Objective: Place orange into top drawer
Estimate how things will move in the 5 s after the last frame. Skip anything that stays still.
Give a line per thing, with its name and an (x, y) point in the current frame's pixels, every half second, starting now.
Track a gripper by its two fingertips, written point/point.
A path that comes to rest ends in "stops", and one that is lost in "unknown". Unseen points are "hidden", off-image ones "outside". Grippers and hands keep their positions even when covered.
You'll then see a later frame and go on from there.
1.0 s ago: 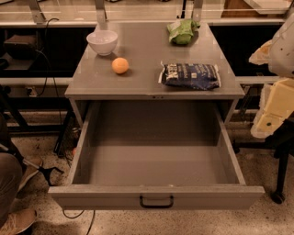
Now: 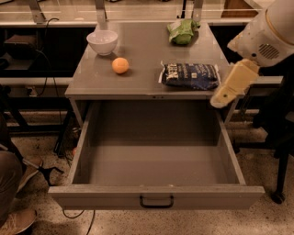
orange: (120, 66) (120, 66) (120, 66) (120, 66) (120, 66) (120, 66) (120, 66) (120, 66) (119, 67) (121, 67) (137, 69)
robot gripper: (215, 104)/(229, 46) (203, 100)/(219, 47) (190, 95)/(209, 48) (157, 78)/(175, 41) (126, 68)/(143, 39) (106, 69)/(122, 42) (101, 71)/(115, 45) (103, 71)/(117, 52) (108, 68)/(119, 59) (110, 67)/(120, 59) (126, 70)/(136, 62)

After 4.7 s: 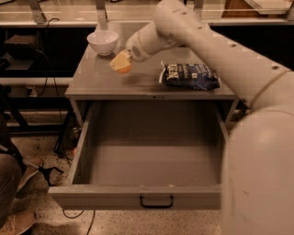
orange: (124, 65) (144, 71) (153, 80) (157, 91) (161, 101) (158, 127) (151, 145) (144, 148) (143, 149) stops
robot gripper: (113, 66)/(123, 58) (133, 72)/(143, 64) (142, 80)/(152, 72) (145, 91)/(155, 83) (149, 101)/(159, 93) (146, 127)/(155, 118) (140, 145)/(149, 137) (133, 148)/(143, 140) (131, 149)/(141, 140) (127, 151)/(139, 138) (133, 148)/(147, 134)

